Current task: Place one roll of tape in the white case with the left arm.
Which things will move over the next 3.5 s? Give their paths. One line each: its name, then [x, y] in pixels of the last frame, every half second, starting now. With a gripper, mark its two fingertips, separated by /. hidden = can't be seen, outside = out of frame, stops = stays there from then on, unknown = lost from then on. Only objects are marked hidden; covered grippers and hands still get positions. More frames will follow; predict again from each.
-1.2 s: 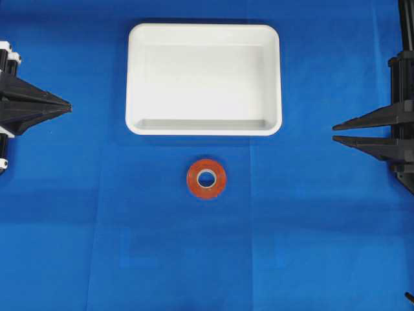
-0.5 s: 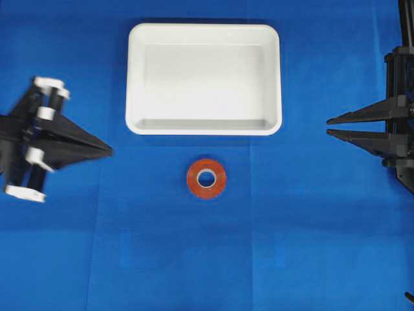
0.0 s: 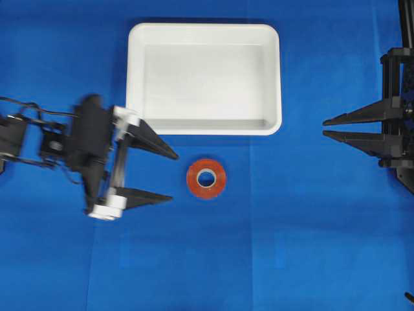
orange tape roll: [206, 179] [206, 179] [206, 179] [204, 145] [202, 110] [200, 88] stops
left gripper: [179, 157]/[173, 198] [201, 170]/[200, 209] [212, 168]/[208, 216] [209, 131]/[206, 175] [206, 94]/[205, 135] [202, 68]/[205, 109] [195, 65]/[200, 107] [177, 73]/[181, 111]
right gripper: [323, 124]/[323, 132] [318, 125]/[318, 133] [317, 124]/[317, 133] [316, 125]/[316, 134] stops

